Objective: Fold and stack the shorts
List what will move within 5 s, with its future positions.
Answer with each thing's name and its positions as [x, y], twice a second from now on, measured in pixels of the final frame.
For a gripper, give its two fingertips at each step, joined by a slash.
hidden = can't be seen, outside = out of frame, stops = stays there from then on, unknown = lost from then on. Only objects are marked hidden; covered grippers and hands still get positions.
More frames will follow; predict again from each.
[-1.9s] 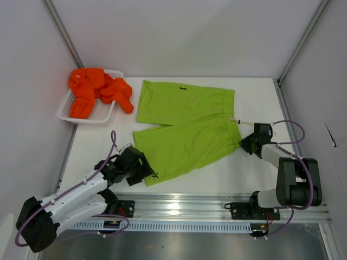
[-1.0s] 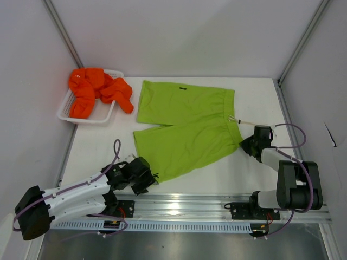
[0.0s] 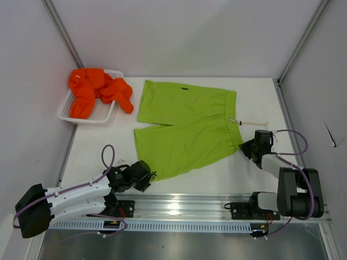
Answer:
lime green shorts: [185, 127] [187, 128] [190, 131] [192, 124] [192, 116] [190, 112] [191, 109] [192, 105] [194, 102] stops
robot's left gripper: [149, 183]/[152, 177] [147, 180]/[147, 180] [145, 174]/[145, 174] [139, 155]/[139, 155] [139, 124]/[139, 124] [138, 100]/[138, 100] [144, 87]/[144, 87] [150, 74]/[150, 74] [152, 79]/[152, 79] [151, 83]/[155, 78] [140, 84]/[151, 72]
robot's right gripper: [241, 146]/[241, 146] [243, 146]/[243, 146] [245, 151]/[245, 151] [247, 150]/[247, 150] [248, 134]/[248, 134] [250, 116]/[250, 116] [250, 105]/[250, 105] [250, 100]/[250, 100] [248, 94]/[248, 94] [245, 81]/[246, 88] [244, 78]/[250, 88]

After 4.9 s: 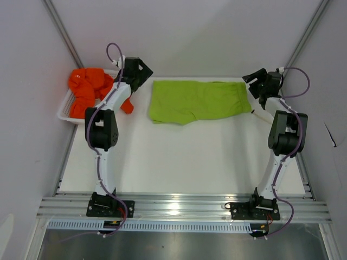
lime green shorts: [197, 101] [197, 101] [192, 102] [188, 117] [185, 124] [184, 124] [183, 123] [183, 123] [183, 123] [186, 123] [186, 122]
robot's left gripper: [140, 85]/[151, 73] [145, 89]/[159, 80] [145, 95]/[159, 86] [151, 105]/[166, 98] [172, 119]/[188, 117] [184, 132]/[200, 133] [194, 136]/[209, 139] [193, 143]/[208, 147] [195, 144]/[210, 147] [200, 142]/[215, 145] [202, 142]/[217, 143]
robot's right gripper: [244, 78]/[249, 88] [240, 89]/[248, 96] [232, 99]/[241, 102] [226, 125]/[238, 126] [224, 138]/[240, 143] [224, 143]/[237, 151] [224, 142]/[234, 151] [223, 143]/[232, 152] [223, 141]/[231, 151] [226, 139]/[233, 150] [226, 137]/[232, 147]

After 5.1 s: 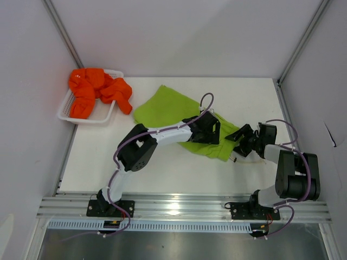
lime green shorts: [186, 122] [185, 122] [185, 122] [185, 122] [185, 122] [190, 124] [196, 125] [194, 124] [192, 125] [191, 127] [190, 127]
robot's left gripper: [202, 142]/[217, 143] [201, 142]/[216, 144] [201, 142]/[216, 144] [202, 142]/[216, 145] [202, 142]/[216, 145] [200, 143]/[216, 145] [176, 131]/[190, 130] [172, 139]/[180, 138] [174, 149]/[183, 148] [180, 121]/[186, 120] [188, 123]/[190, 122]
robot's right gripper: [226, 138]/[232, 148] [227, 138]/[233, 146] [226, 139]/[230, 146] [224, 137]/[228, 145] [225, 140]/[227, 142] [232, 137]/[232, 137] [239, 137]/[239, 137] [237, 127]/[237, 127] [233, 126]/[233, 126] [233, 118]/[233, 118] [231, 115]/[231, 115]

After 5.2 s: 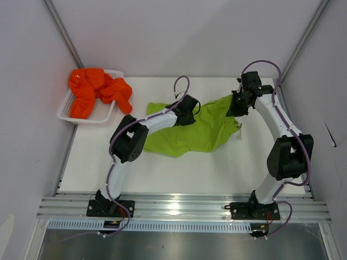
lime green shorts: [190, 127] [186, 124] [184, 125] [186, 124] [188, 123] [190, 126] [192, 132] [189, 136] [186, 138] [183, 140] [180, 141]
robot's left gripper: [189, 122]/[190, 122] [193, 121]/[194, 121] [179, 122]/[183, 120] [141, 128]/[153, 122] [143, 135]/[150, 131] [151, 146]/[156, 145] [163, 155]/[167, 154] [150, 151]/[163, 147] [148, 148]/[157, 144] [152, 146]/[156, 144] [152, 146]/[155, 144]
robot's right gripper: [229, 116]/[229, 116] [218, 110]/[218, 110] [221, 108]/[221, 108] [224, 108]/[224, 108] [225, 110]/[225, 110] [224, 108]/[224, 108] [221, 109]/[221, 109] [218, 111]/[218, 111] [211, 113]/[211, 113] [198, 121]/[198, 121] [186, 121]/[186, 121]

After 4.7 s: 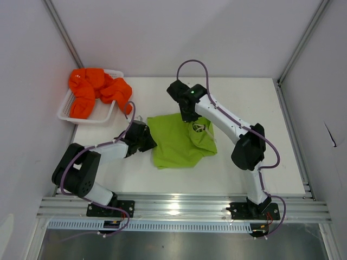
lime green shorts: [182, 140] [178, 141] [176, 141] [173, 140] [171, 140] stops
robot's left gripper: [152, 146]/[156, 144] [150, 146]/[153, 145] [150, 147]/[153, 145] [147, 151]/[152, 149] [144, 155]/[150, 152] [140, 151]/[146, 148] [137, 139]/[142, 135] [140, 142]/[143, 140] [141, 138]/[143, 137] [142, 138]/[143, 137] [139, 138]/[142, 135]
robot's right gripper: [192, 121]/[192, 121] [185, 119]/[185, 119] [178, 125]/[178, 125] [170, 136]/[170, 136] [160, 138]/[168, 137] [163, 124]/[169, 124] [166, 130]/[166, 130] [168, 134]/[168, 134] [163, 129]/[163, 129] [153, 134]/[153, 134] [155, 127]/[158, 126]

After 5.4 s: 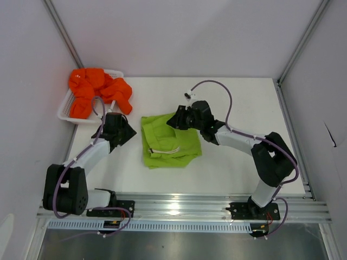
lime green shorts: [170, 140] [170, 141] [170, 139] [171, 137] [170, 135] [170, 135] [172, 134] [191, 127] [234, 114] stops
robot's left gripper: [128, 138]/[135, 132] [138, 128]/[144, 123] [150, 132]/[154, 129] [152, 126]/[156, 123] [150, 116]/[158, 112] [143, 117]/[154, 112] [141, 128]/[152, 124] [141, 131]/[152, 126] [142, 133]/[152, 128] [143, 133]/[154, 129] [144, 134]/[155, 130]
robot's right gripper: [167, 123]/[169, 123] [155, 145]/[156, 146] [153, 152]/[154, 152] [156, 141]/[164, 140] [196, 109]/[206, 113] [192, 113]/[200, 117] [191, 116]/[192, 117] [222, 116]/[222, 116] [252, 113]/[260, 128] [236, 117]/[248, 126] [223, 126]/[237, 130]

